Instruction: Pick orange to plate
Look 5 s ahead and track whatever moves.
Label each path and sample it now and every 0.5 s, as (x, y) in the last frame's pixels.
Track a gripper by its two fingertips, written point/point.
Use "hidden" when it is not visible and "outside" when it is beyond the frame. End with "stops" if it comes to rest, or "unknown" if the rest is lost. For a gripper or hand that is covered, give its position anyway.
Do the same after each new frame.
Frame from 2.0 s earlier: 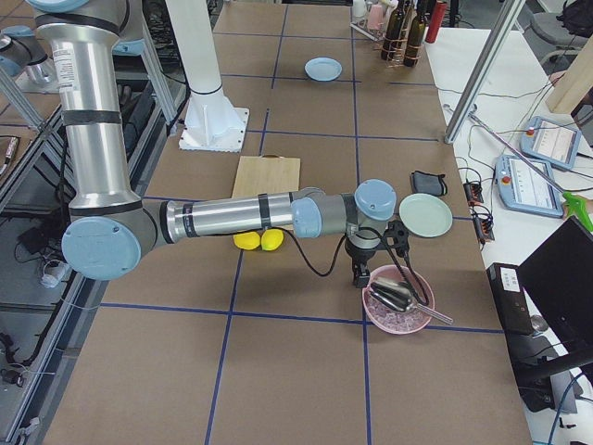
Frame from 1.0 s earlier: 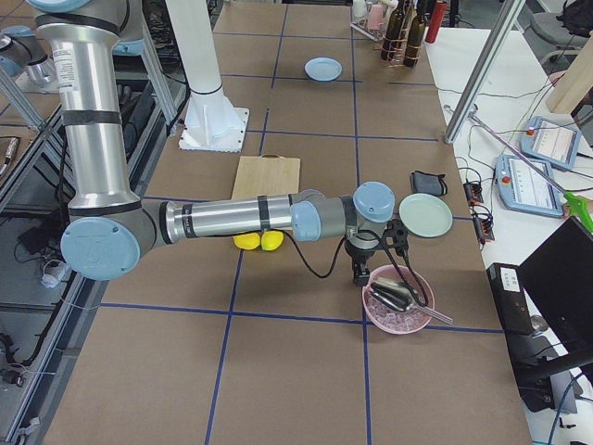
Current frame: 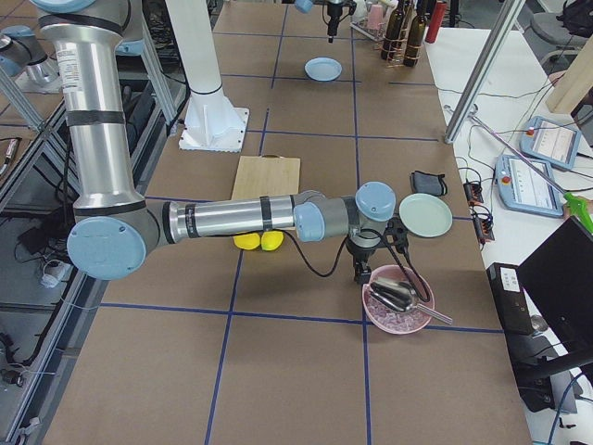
light blue plate: (323, 69) (323, 69) (323, 69) (328, 71) (332, 74) (335, 79) (331, 101) (327, 123) (325, 129) (323, 132) (322, 133)
robot's left gripper: (332, 40)/(328, 47) (326, 52)/(323, 59) (324, 57)/(321, 63) (322, 60)/(320, 65) (324, 64)/(324, 64) (332, 69)/(332, 69) (325, 102)/(325, 102) (321, 116)/(321, 116) (317, 119)/(317, 120) (319, 110)/(320, 113) (322, 99)/(324, 103)
robot's right gripper: (351, 249)/(358, 278) (352, 248)/(358, 277) (351, 249)/(358, 278) (351, 249)/(357, 278) (351, 249)/(357, 278) (349, 248)/(356, 277) (350, 246)/(357, 275) (348, 248)/(356, 276) (351, 242)/(357, 271) (348, 213)/(351, 240) (343, 183)/(343, 205)

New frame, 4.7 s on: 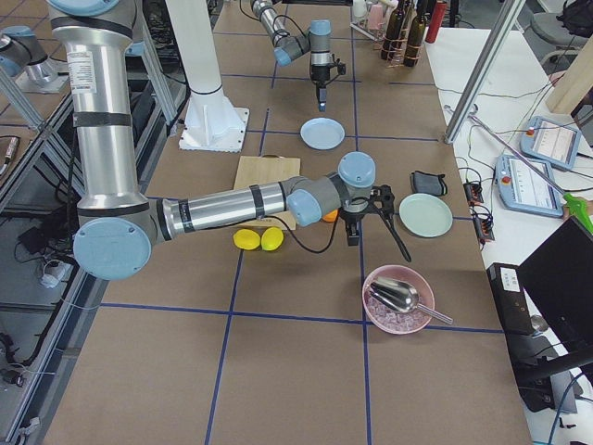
orange fruit: (331, 211) (331, 211) (331, 211) (331, 211) (331, 211) (331, 211) (331, 210) (334, 194) (335, 161) (326, 138) (322, 127)
robot's left gripper: (321, 103)/(323, 106) (323, 99)/(325, 102) (322, 99)/(325, 102) (322, 99)/(325, 102) (322, 99)/(324, 102) (322, 99)/(324, 102) (322, 99)/(324, 102) (322, 97)/(324, 99) (319, 79)/(321, 79) (320, 68)/(321, 67) (320, 69)/(322, 67)
robot's right gripper: (345, 197)/(346, 222) (342, 181)/(341, 202) (335, 189)/(334, 208) (332, 192)/(331, 211) (332, 197)/(331, 215) (331, 202)/(330, 220) (330, 204)/(329, 221) (333, 193)/(332, 208) (338, 154)/(335, 170) (329, 125)/(325, 141) (322, 121)/(318, 135)

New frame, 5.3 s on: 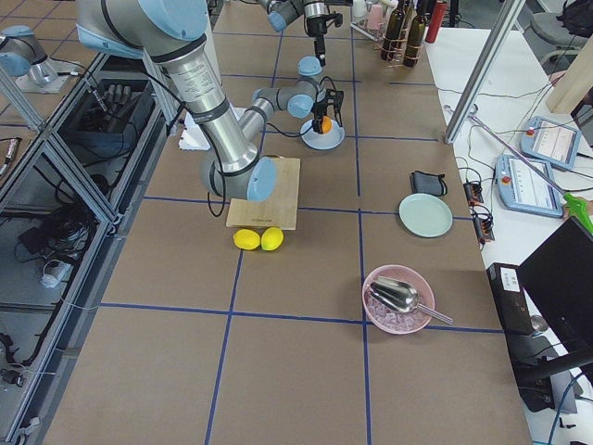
robot's left gripper: (320, 69)/(322, 67) (320, 69)/(322, 68) (320, 69)/(322, 68) (321, 68)/(323, 66) (327, 62)/(328, 62) (345, 35)/(341, 38) (351, 0)/(345, 6) outside outside stops
robot's right gripper: (323, 120)/(319, 133) (326, 124)/(322, 137) (324, 122)/(320, 136) (324, 109)/(320, 127) (337, 112)/(331, 133) (358, 161)/(355, 186) (365, 232)/(370, 262) (356, 243)/(362, 274) (356, 237)/(362, 267) (357, 234)/(364, 263) (359, 232)/(367, 261)

